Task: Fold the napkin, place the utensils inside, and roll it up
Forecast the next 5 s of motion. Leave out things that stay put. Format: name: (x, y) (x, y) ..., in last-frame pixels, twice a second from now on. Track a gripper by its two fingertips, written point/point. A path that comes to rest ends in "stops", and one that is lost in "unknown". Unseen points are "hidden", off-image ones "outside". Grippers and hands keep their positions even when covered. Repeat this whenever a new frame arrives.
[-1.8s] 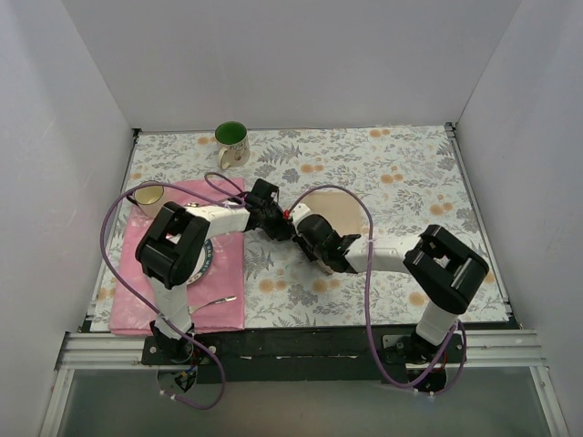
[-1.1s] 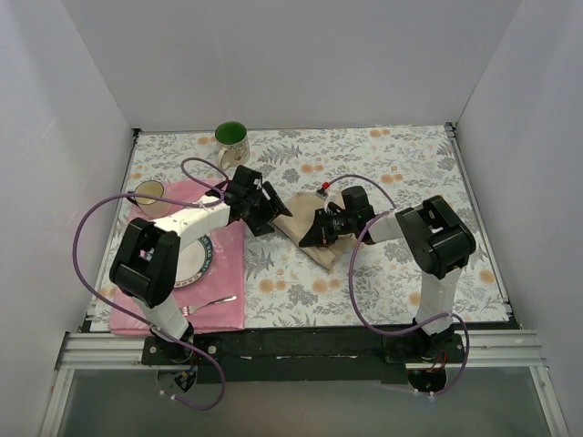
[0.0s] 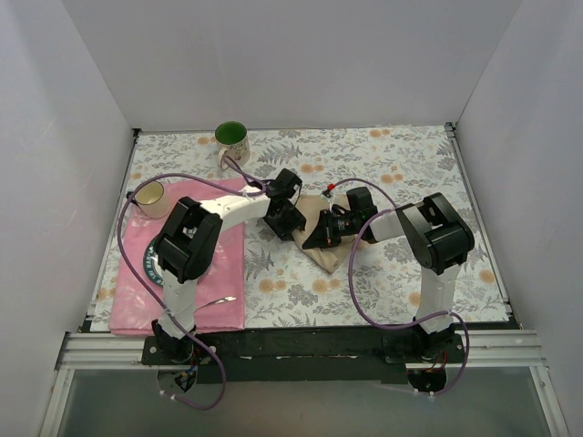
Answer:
beige cloth napkin: (323, 229) (323, 229) (323, 229) (323, 229) (323, 229) (317, 233) stops
robot's left gripper: (291, 238)/(301, 230) (292, 237)/(297, 233) (293, 237)/(297, 234) (293, 237)/(297, 234) (290, 235)/(295, 232) (272, 240)/(294, 227) (281, 237)/(292, 229) (285, 235)/(293, 230) (286, 236)/(294, 230) (286, 236)/(294, 230) (281, 238)/(296, 229)
robot's right gripper: (305, 246)/(305, 246) (303, 246)/(306, 245) (300, 248)/(313, 235) (301, 256)/(314, 241) (306, 247)/(306, 247) (299, 246)/(300, 246) (298, 254)/(298, 254) (301, 249)/(306, 249) (293, 262)/(311, 245) (299, 254)/(303, 250) (299, 249)/(302, 247)

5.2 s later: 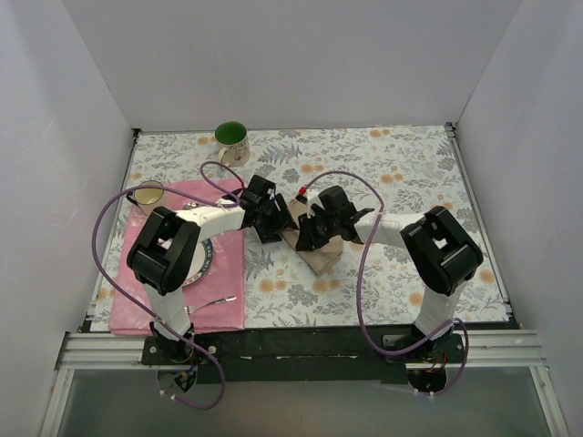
robot's left gripper: (281, 239)/(297, 228) (288, 238)/(298, 232) (292, 236)/(297, 233) (292, 236)/(296, 234) (292, 237)/(296, 234) (286, 235)/(302, 225) (275, 234)/(296, 218) (274, 238)/(295, 224) (285, 234)/(293, 229) stops
robot's right gripper: (297, 248)/(299, 246) (297, 248)/(299, 248) (298, 245)/(304, 244) (292, 256)/(307, 241) (296, 252)/(305, 243) (295, 247)/(299, 244) (292, 243)/(294, 241) (301, 244)/(302, 244) (299, 244)/(306, 242) (294, 252)/(309, 235) (299, 249)/(312, 235)

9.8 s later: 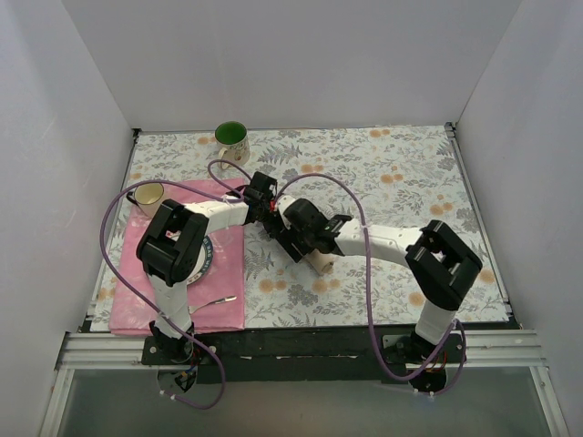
robot's right gripper: (293, 250)/(310, 234) (301, 245)/(310, 236) (304, 242)/(311, 237) (298, 241)/(303, 240) (301, 243)/(312, 240) (303, 246)/(325, 230) (299, 257)/(316, 239) (305, 242)/(310, 238) (303, 246)/(307, 243) (303, 245)/(306, 244) (305, 250)/(319, 242)

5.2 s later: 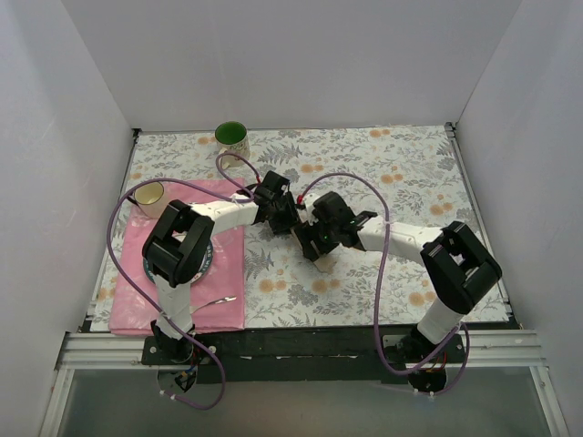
robot's left gripper: (292, 232)/(302, 227) (292, 232)/(302, 226) (287, 229)/(306, 219) (288, 229)/(306, 220) (291, 230)/(302, 225) (294, 231)/(303, 227) (295, 232)/(304, 227) (295, 232)/(308, 225) (293, 232)/(311, 223) (294, 233)/(313, 223) (296, 232)/(308, 226)
robot's right gripper: (305, 255)/(321, 242) (304, 250)/(318, 235) (304, 244)/(308, 240) (304, 243)/(307, 241) (301, 244)/(307, 243) (307, 250)/(323, 240) (298, 244)/(314, 230) (301, 239)/(308, 234) (306, 242)/(310, 240) (308, 240)/(311, 240) (308, 241)/(315, 241)

